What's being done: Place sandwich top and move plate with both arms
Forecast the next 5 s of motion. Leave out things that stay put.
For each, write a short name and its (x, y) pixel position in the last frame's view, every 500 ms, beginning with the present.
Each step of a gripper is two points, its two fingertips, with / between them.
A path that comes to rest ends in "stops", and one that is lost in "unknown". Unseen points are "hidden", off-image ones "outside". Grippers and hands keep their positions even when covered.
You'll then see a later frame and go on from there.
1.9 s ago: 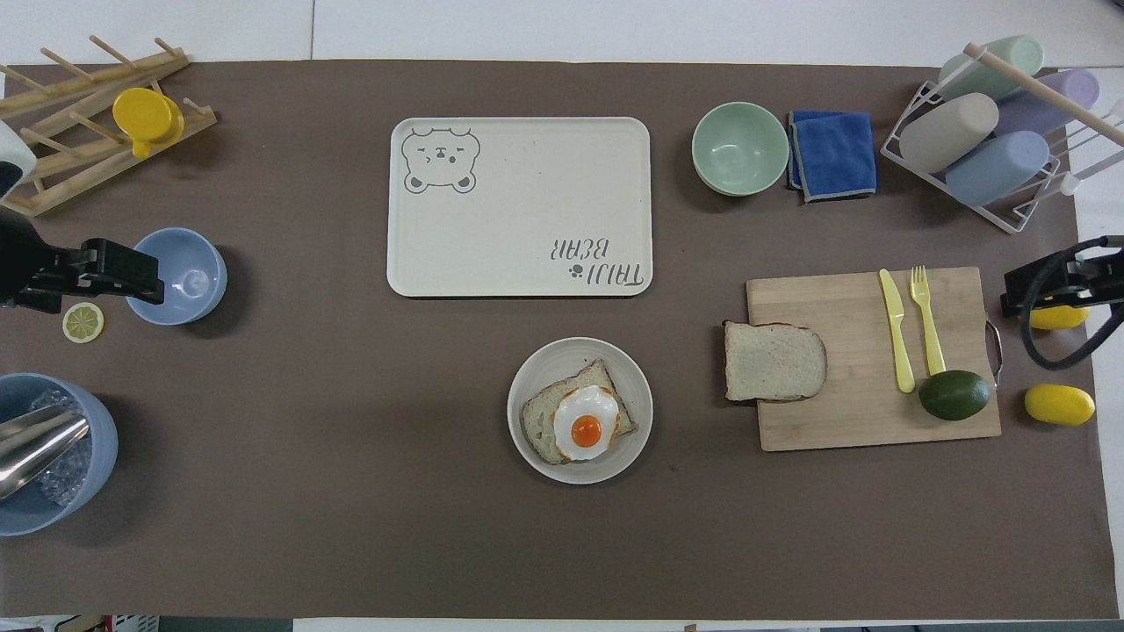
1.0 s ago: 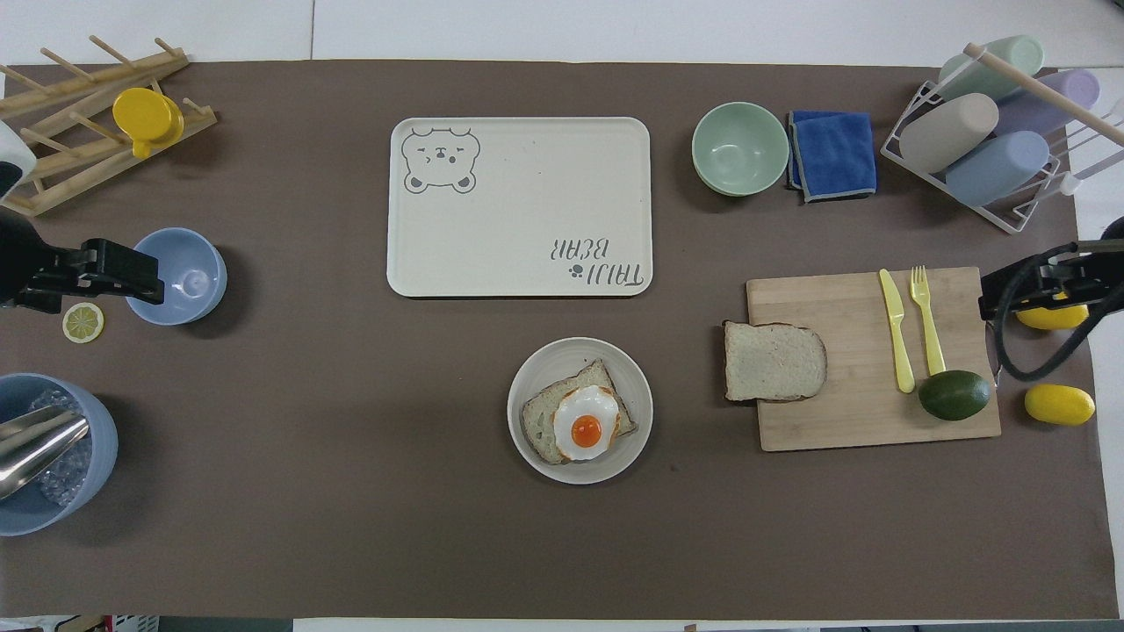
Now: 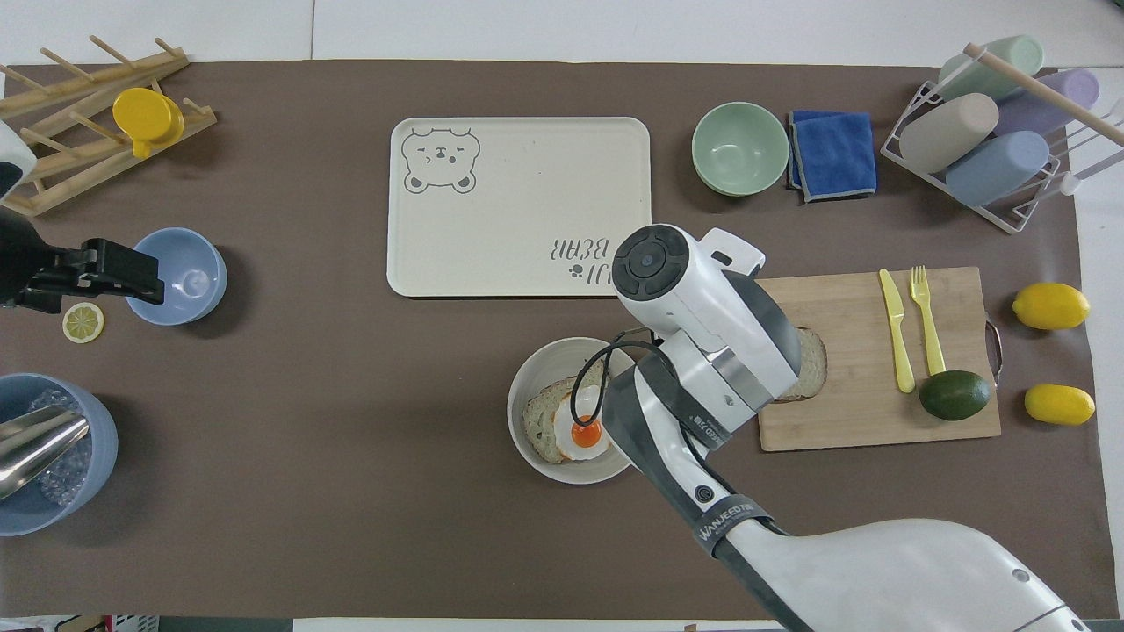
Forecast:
plain bread slice: (775, 362) (775, 362) (762, 359) (625, 371) (569, 391) (576, 393) stops
robot's left gripper: (151, 290)/(54, 300) (151, 290)/(54, 300) (151, 290)/(54, 300) (151, 290)/(54, 300) (151, 290)/(53, 300) (149, 290)/(51, 300) (191, 308)/(102, 318) (407, 367)/(336, 377) (515, 394)/(458, 400) (523, 398)/(479, 404) (518, 409)/(516, 409)
robot's right gripper: (766, 347)/(705, 361) (769, 358)/(710, 371) (755, 367)/(739, 372) (590, 385)/(583, 388) (549, 407)/(542, 410) (552, 414)/(513, 423) (731, 307)/(653, 305) (1020, 301)/(919, 300) (1027, 307)/(931, 311) (1043, 310)/(948, 315) (1062, 310)/(966, 313)

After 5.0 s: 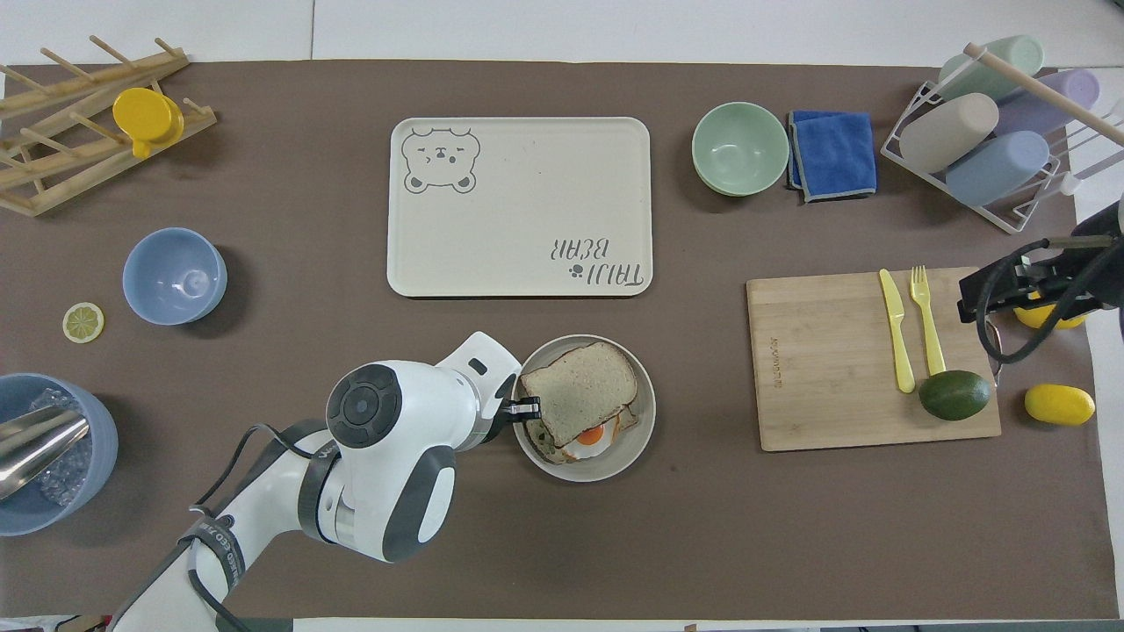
plain bread slice: (581, 390) (566, 365) (519, 259) (490, 196) (507, 195) stops
round white plate: (583, 407) (566, 386) (524, 283) (495, 219) (506, 214) stops
bread slice with fried egg: (581, 413) (565, 393) (520, 292) (491, 228) (503, 222) stops
robot's left gripper: (519, 409)/(516, 409) (501, 387)/(499, 387) (442, 284)/(439, 284) (419, 213)/(417, 213) (439, 202)/(437, 202) (449, 200)/(436, 200) (362, 167)/(305, 173) (179, 245)/(93, 243) (141, 332)/(44, 332) (143, 312)/(45, 314) (153, 311)/(57, 313)
robot's right gripper: (1062, 310)/(966, 313) (1094, 312)/(996, 310) stops

